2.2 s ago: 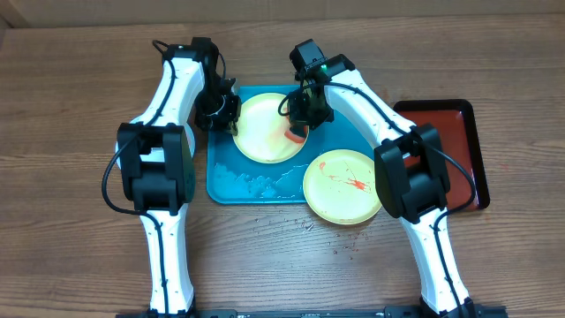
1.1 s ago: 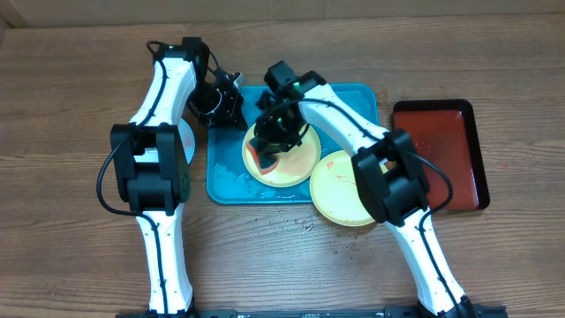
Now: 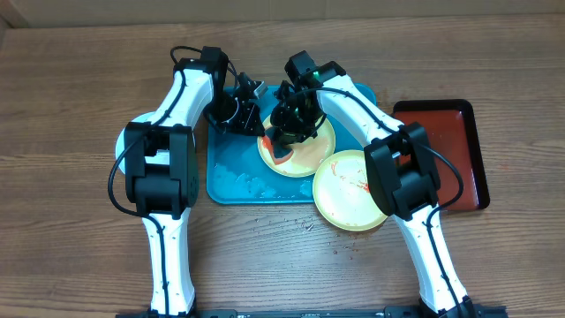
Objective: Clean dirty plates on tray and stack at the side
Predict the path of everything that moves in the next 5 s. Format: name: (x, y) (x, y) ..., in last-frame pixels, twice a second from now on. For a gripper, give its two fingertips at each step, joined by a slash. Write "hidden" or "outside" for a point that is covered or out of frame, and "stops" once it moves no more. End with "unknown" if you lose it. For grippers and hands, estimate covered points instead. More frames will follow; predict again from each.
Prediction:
yellow plate: (297, 142) (292, 141) (275, 133) (269, 133) (268, 133) (270, 132) (273, 129) (265, 130) (253, 132) (251, 138) (254, 134)
orange sponge with dark pad: (277, 148) (299, 139) (304, 131) (290, 138) (275, 144) (259, 148) (274, 146) (278, 138) (277, 126) (274, 133) (279, 132)
robot's left gripper: (263, 133)/(264, 133) (261, 133)/(261, 133) (240, 132)/(241, 132) (237, 129)/(238, 129) (232, 122)/(232, 122) (237, 128)/(237, 127) (235, 133)/(235, 133) (235, 131)/(235, 131) (232, 131)/(232, 131) (223, 129)/(239, 127) (225, 123)/(244, 121)
robot's right gripper: (275, 146)/(275, 146) (288, 143)/(288, 143) (308, 126)/(308, 126) (290, 130)/(290, 130) (265, 147)/(265, 147) (256, 145)/(256, 145) (276, 142)/(276, 142) (308, 115)/(308, 115) (272, 120)/(272, 119) (277, 126)/(277, 126) (287, 126)/(287, 126)

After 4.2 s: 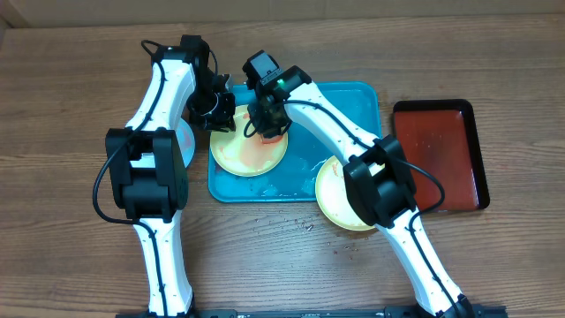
yellow plate: (249, 140) (252, 137) (256, 133) (258, 131) (258, 131) (258, 131) (258, 131) (259, 132) (266, 135) (271, 135) (253, 113)
orange sponge with dark pad: (271, 133) (276, 133) (281, 132) (283, 132) (283, 132) (283, 132) (283, 132) (284, 132) (273, 140) (294, 118) (345, 84)
robot's left gripper: (229, 130)/(235, 129) (224, 129)/(240, 127) (224, 119)/(242, 117) (222, 106)/(239, 109) (228, 126)/(243, 130) (219, 100)/(238, 106) (219, 124)/(234, 128) (226, 128)/(226, 128) (233, 128)/(233, 128) (242, 128)/(242, 128) (216, 103)/(217, 103)
robot's right gripper: (268, 126)/(268, 126) (285, 125)/(285, 125) (287, 126)/(287, 126) (287, 127)/(287, 127) (287, 127)/(288, 127) (287, 127)/(287, 127) (287, 127)/(287, 127) (287, 127)/(287, 127) (263, 135)/(263, 135) (289, 123)/(289, 123) (351, 70)/(352, 70)

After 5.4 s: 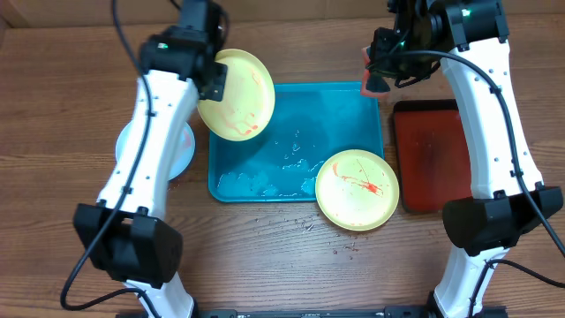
yellow plate: (236, 95) (235, 92) (231, 87) (214, 98) (197, 109) (173, 121) (152, 136) (155, 148) stops
robot's left gripper: (197, 84)/(197, 84) (211, 89)/(211, 89) (210, 81)/(210, 81) (212, 70)/(212, 70) (213, 101)/(214, 101) (125, 125)/(125, 125) (116, 153)/(116, 152) (115, 161)/(126, 153) (218, 108)/(242, 107) (298, 132)/(324, 143) (310, 157)/(332, 167)

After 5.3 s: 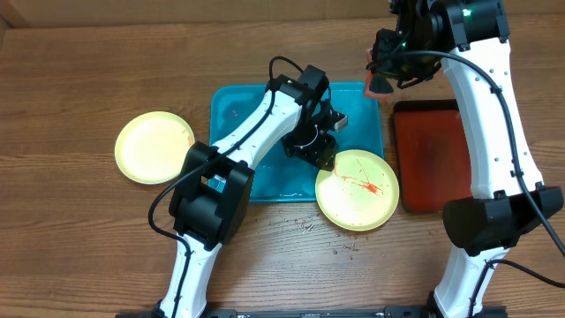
yellow plate: (357, 190) (357, 190) (356, 189) (337, 175) (300, 148) (298, 147) (303, 149) (293, 138) (289, 133) (299, 140) (303, 142)
orange sponge with dark pad: (378, 74) (378, 74) (378, 74) (378, 74) (372, 79) (363, 86) (363, 86) (356, 90) (348, 92) (340, 89) (330, 106)
robot's left gripper: (316, 160)/(331, 168) (318, 161)/(329, 167) (323, 165)/(324, 165) (313, 157)/(314, 157) (257, 126)/(270, 132) (258, 150)/(271, 151) (265, 157)/(268, 157) (261, 134)/(262, 134) (245, 137)/(265, 140) (267, 145)/(268, 145) (267, 144)/(267, 144)
robot's right gripper: (378, 71)/(378, 71) (378, 70)/(378, 70) (378, 70)/(378, 70) (378, 71)/(378, 71) (368, 76)/(368, 76) (362, 81)/(363, 81) (362, 81)/(363, 81) (359, 80)/(359, 80) (348, 93)/(349, 93) (337, 85)/(337, 85) (328, 101)/(328, 101)

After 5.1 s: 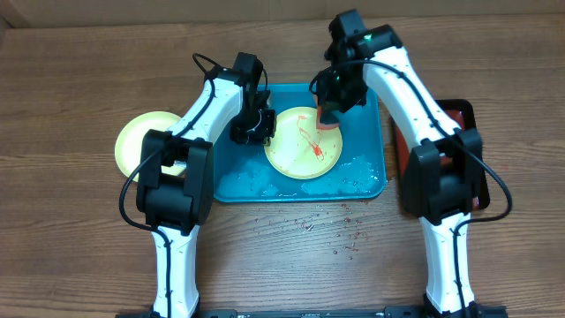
orange sponge with dark pad: (327, 112) (324, 128) (320, 143) (324, 145) (302, 153) (292, 158) (293, 146) (293, 135) (291, 131) (290, 150) (317, 140)
robot's right gripper: (324, 111)/(325, 111) (319, 137)/(319, 137) (323, 141)/(323, 141) (328, 140)/(328, 140) (284, 156)/(284, 156) (301, 157)/(301, 157) (317, 136)/(317, 136) (314, 113)/(314, 113) (278, 131)/(278, 131) (289, 151)/(289, 151) (324, 133)/(324, 133)

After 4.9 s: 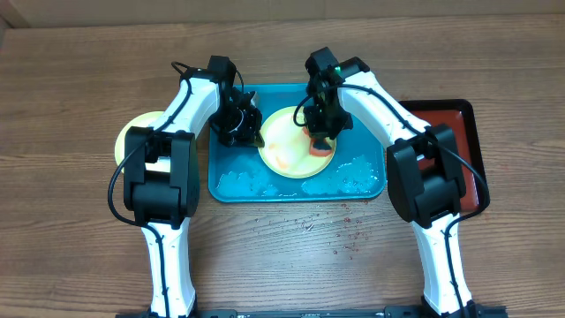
orange sponge with dark pad: (319, 141) (308, 134) (297, 126) (293, 146) (317, 147) (309, 152) (301, 158) (299, 149) (308, 118) (316, 87) (346, 64)
robot's right gripper: (322, 137)/(322, 137) (311, 112)/(311, 112) (293, 125)/(293, 125) (285, 151)/(285, 151) (319, 139)/(319, 139) (291, 119)/(291, 119) (281, 153)/(282, 153) (311, 141)/(311, 141) (295, 115)/(295, 115) (305, 100)/(306, 100) (350, 63)/(350, 63)

